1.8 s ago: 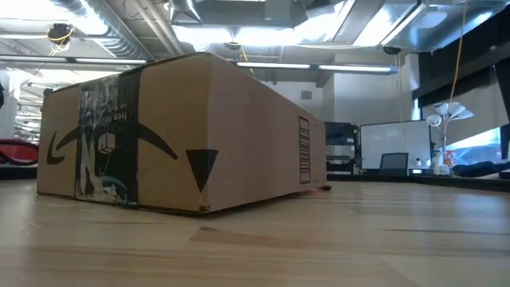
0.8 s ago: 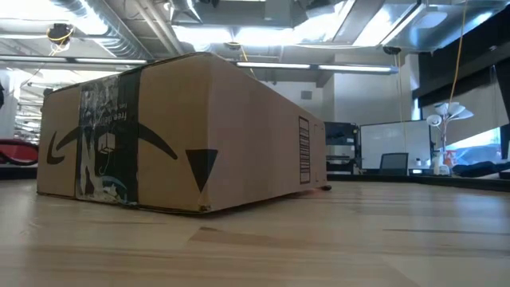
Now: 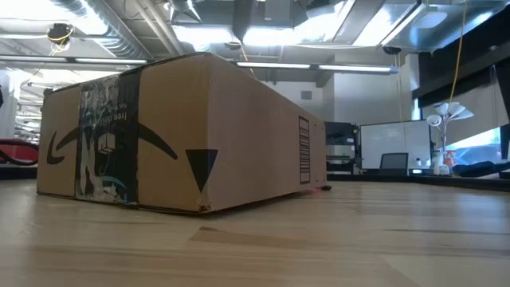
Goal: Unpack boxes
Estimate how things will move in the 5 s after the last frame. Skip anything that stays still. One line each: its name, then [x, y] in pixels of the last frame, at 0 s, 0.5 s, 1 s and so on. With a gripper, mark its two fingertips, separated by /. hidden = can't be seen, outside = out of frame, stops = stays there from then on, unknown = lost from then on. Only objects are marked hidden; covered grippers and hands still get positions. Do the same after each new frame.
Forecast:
brown cardboard box: [183, 136] [183, 136] [183, 136] [191, 136] [225, 141] [243, 143] [258, 142] stops
gray utility knife: [241, 11] [276, 32] [292, 52] [296, 80] [301, 88] [300, 69] [292, 55] [274, 28] [263, 12] hidden hidden
left gripper: outside [137, 68]/[147, 58] [72, 89]/[89, 84] [46, 146]/[64, 137] [89, 166]/[106, 155] [120, 129]/[139, 122] [163, 105]/[175, 98] [177, 88]/[184, 83] [181, 78]/[185, 74] [165, 75]/[181, 68] [149, 71]/[181, 62]
right gripper: outside [258, 18]/[280, 10] [274, 45]/[296, 33] [276, 82]/[300, 68] [283, 99]/[303, 83] [273, 82]/[293, 68] [262, 72]/[284, 56] outside outside outside outside

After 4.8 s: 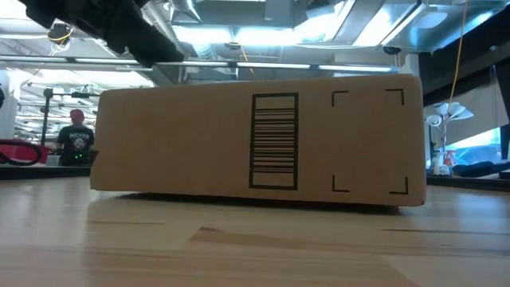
brown cardboard box: [258, 140] [258, 140] [258, 140] [258, 140] [258, 140] [258, 140] [263, 141] [276, 144] stops
gray utility knife: hidden hidden [274, 16] [210, 11] [194, 24] [191, 43] [190, 56] [190, 61] [191, 63] stops
left gripper: [150, 67]/[184, 58] [148, 77]/[177, 69] [146, 87]/[170, 79] [139, 101]/[168, 89] [139, 104]/[169, 91] [141, 104]/[172, 90] [145, 105]/[176, 92] [154, 108]/[181, 96] stops
right gripper: outside outside [266, 5]/[279, 10] [207, 3]/[220, 4] [187, 14]/[201, 16] [176, 29]/[191, 32] [170, 39]/[185, 44] [170, 43]/[186, 48] [171, 45]/[187, 50] stops

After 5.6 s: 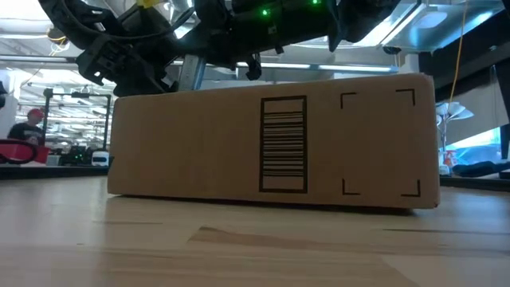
brown cardboard box: [276, 143] [276, 145] [280, 146] [312, 149] [317, 148] [286, 146] [243, 144] [224, 144] stops
gray utility knife: [193, 66] [199, 67] [210, 70] [232, 70] [235, 68] [218, 69] [191, 66] [178, 68] [177, 71] [192, 69] [219, 68]
left gripper: [155, 108]/[182, 97] [159, 110]/[188, 98] [167, 112]/[195, 99] [150, 146]/[174, 124] [167, 127]/[187, 111] [180, 107]/[198, 96] [170, 102]/[190, 91] [157, 106]/[185, 95] [151, 110]/[185, 99] stops
right gripper: [174, 47]/[189, 53] [179, 48]/[195, 53] [188, 55]/[205, 60] [209, 61]/[229, 61] [212, 61]/[232, 60] [197, 58]/[215, 60] [172, 51]/[189, 55] [160, 51]/[177, 56] [159, 54]/[176, 59] [172, 56]/[191, 59] [196, 65]/[218, 61]

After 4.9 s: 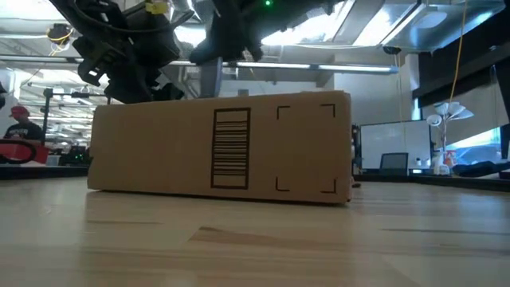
brown cardboard box: [222, 147] [222, 147] [222, 147] [222, 147] [222, 147] [227, 147] [241, 148] [244, 148] [232, 146] stops
gray utility knife: [211, 65] [207, 50] [193, 65] [193, 68] [195, 69] [200, 70] [209, 69] [208, 70] [196, 68] [192, 65] [195, 63]
left gripper: [150, 112]/[184, 96] [150, 112]/[184, 96] [150, 112]/[184, 96] [150, 112]/[184, 96] [150, 112]/[184, 96] [152, 112]/[185, 96] [157, 112]/[186, 96] [160, 112]/[189, 94] [163, 108]/[189, 92] stops
right gripper: [190, 60]/[210, 57] [186, 39]/[205, 39] [172, 50]/[191, 52] [172, 54]/[191, 56] [174, 56]/[193, 58] [178, 59]/[197, 60] [187, 59]/[207, 59] [186, 61]/[206, 60] [174, 59]/[195, 59] [170, 54]/[191, 54] [173, 54]/[193, 53]

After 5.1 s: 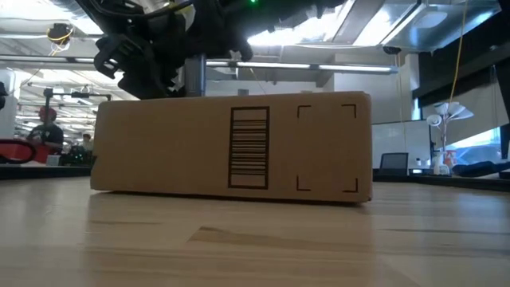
brown cardboard box: [234, 147] [234, 147] [233, 147] [233, 147] [233, 147] [233, 147] [245, 147] [250, 147] [241, 147] [240, 148] [236, 149]
gray utility knife: [195, 63] [195, 63] [194, 64] [196, 70] [207, 74] [237, 72] [266, 65] [283, 63] [282, 66] [334, 57] [339, 46]
left gripper: [163, 107]/[189, 96] [163, 107]/[189, 96] [161, 107]/[189, 96] [159, 108]/[191, 97] [158, 110]/[196, 98] [158, 110]/[197, 99] [162, 110]/[200, 99] [163, 110]/[201, 99] [159, 110]/[197, 99] [158, 110]/[196, 99] [160, 112]/[194, 102]
right gripper: [173, 54]/[194, 53] [173, 54]/[194, 53] [172, 56]/[192, 54] [173, 62]/[194, 60] [183, 69]/[205, 66] [212, 71]/[235, 64] [244, 70]/[266, 59] [260, 70]/[283, 56] [258, 73]/[282, 59] [310, 71]/[334, 52] [314, 58]/[339, 41]

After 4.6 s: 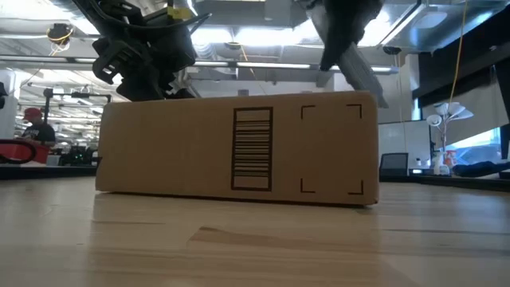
brown cardboard box: [240, 148] [235, 149] [225, 151] [198, 148] [186, 144] [190, 142] [194, 140] stops
gray utility knife: [347, 54] [337, 44] [331, 41] [325, 42] [318, 42] [310, 43] [303, 44] [295, 64] [292, 71] [270, 37] [263, 25]
left gripper: [158, 110]/[196, 99] [160, 112]/[194, 102] [158, 117]/[183, 107] [150, 109]/[168, 99] [137, 107]/[157, 99] [124, 116]/[147, 109] [110, 124]/[137, 119] [104, 89]/[128, 87] [156, 88]/[175, 84] [186, 92]/[203, 85] [198, 91]/[215, 86]
right gripper: [323, 70]/[347, 50] [312, 55]/[337, 38] [305, 50]/[329, 34] [299, 48]/[324, 33] [295, 46]/[319, 34] [291, 45]/[315, 36] [288, 43]/[312, 39] [284, 60]/[305, 63] [288, 64]/[303, 73] [269, 23]/[284, 36] [263, 9]/[278, 25]

